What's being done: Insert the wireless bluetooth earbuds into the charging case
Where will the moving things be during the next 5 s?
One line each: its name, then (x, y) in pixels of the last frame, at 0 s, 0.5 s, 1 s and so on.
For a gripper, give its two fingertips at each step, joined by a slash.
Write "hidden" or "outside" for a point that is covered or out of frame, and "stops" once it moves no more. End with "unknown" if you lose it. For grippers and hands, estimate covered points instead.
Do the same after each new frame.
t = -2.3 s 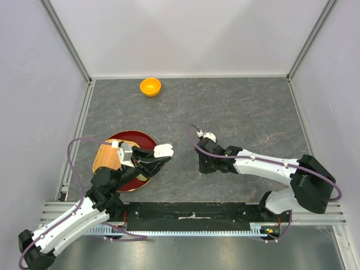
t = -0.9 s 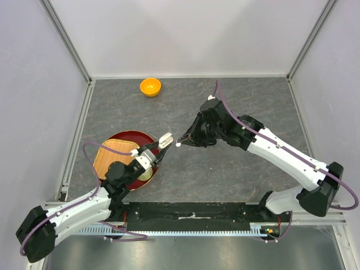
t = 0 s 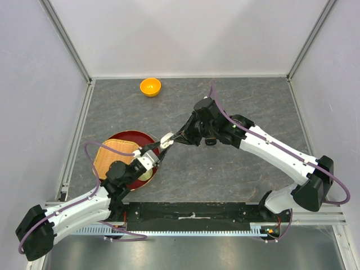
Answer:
white charging case: (166, 140) (167, 141) (168, 141) (168, 141) (169, 141) (170, 141) (170, 140) (169, 138) (165, 137) (161, 141) (168, 148)
white earbud: (171, 142) (171, 143) (172, 142) (173, 141) (173, 141) (175, 141) (174, 140) (172, 138) (169, 137) (166, 141) (173, 150)
robot's left gripper: (169, 139)/(172, 143) (169, 140)/(172, 144) (169, 139)/(173, 143) (169, 139)/(173, 143) (170, 139)/(174, 143) (172, 139)/(176, 143) (172, 138)/(175, 142) (171, 136)/(175, 140) (168, 135)/(172, 139) (165, 141)/(168, 145) (173, 149)/(175, 154)
robot's right gripper: (173, 139)/(173, 139) (174, 140)/(174, 140) (175, 139)/(175, 139) (175, 138)/(175, 138) (175, 138)/(175, 138) (175, 138)/(177, 139) (175, 135)/(178, 140) (176, 131)/(182, 138) (185, 122)/(195, 130) (188, 124)/(199, 126) (183, 130)/(192, 128)

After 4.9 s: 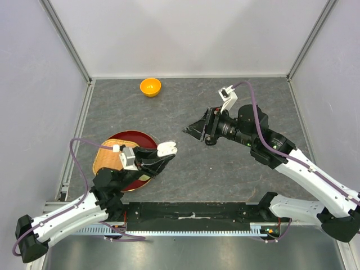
white charging case: (167, 148) (170, 146) (172, 146) (173, 146) (174, 146) (171, 144) (168, 145) (172, 149) (180, 153) stops
white earbud: (173, 150) (175, 148) (177, 148) (178, 148) (179, 148) (176, 146) (174, 147) (177, 151) (184, 155) (185, 156) hidden
robot's left gripper: (172, 149)/(174, 154) (175, 147)/(177, 151) (177, 147)/(179, 151) (179, 147)/(181, 151) (179, 146)/(181, 150) (176, 145)/(178, 149) (173, 146)/(175, 150) (176, 150)/(178, 154) (184, 154)/(186, 159) (184, 154)/(186, 158) (181, 151)/(183, 155)
robot's right gripper: (183, 129)/(194, 126) (184, 141)/(186, 140) (180, 145)/(182, 144) (179, 145)/(181, 143) (180, 143)/(180, 143) (181, 145)/(184, 143) (184, 139)/(196, 132) (188, 125)/(204, 123) (173, 135)/(188, 132) (175, 143)/(189, 140) (177, 145)/(191, 141)

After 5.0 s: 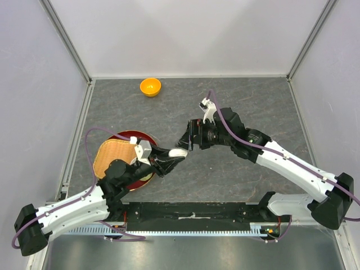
white charging case: (178, 152) (180, 144) (193, 141) (198, 149) (200, 150) (201, 151) (200, 153) stops
robot's left gripper: (181, 151)/(184, 155) (180, 143)/(183, 145) (194, 143)/(198, 144) (199, 152)/(203, 152) (200, 153)/(203, 152) (203, 154)/(206, 152) (201, 155)/(207, 152) (192, 154)/(203, 150) (176, 134)/(190, 131) (152, 129)/(169, 127) (140, 133)/(157, 129)
robot's right gripper: (177, 145)/(191, 142) (208, 131)/(226, 136) (226, 127)/(243, 135) (229, 127)/(246, 135) (225, 130)/(242, 136) (222, 131)/(239, 137) (221, 131)/(239, 137) (221, 132)/(238, 138) (223, 130)/(242, 136) (247, 128)/(262, 139) (257, 136)/(274, 144)

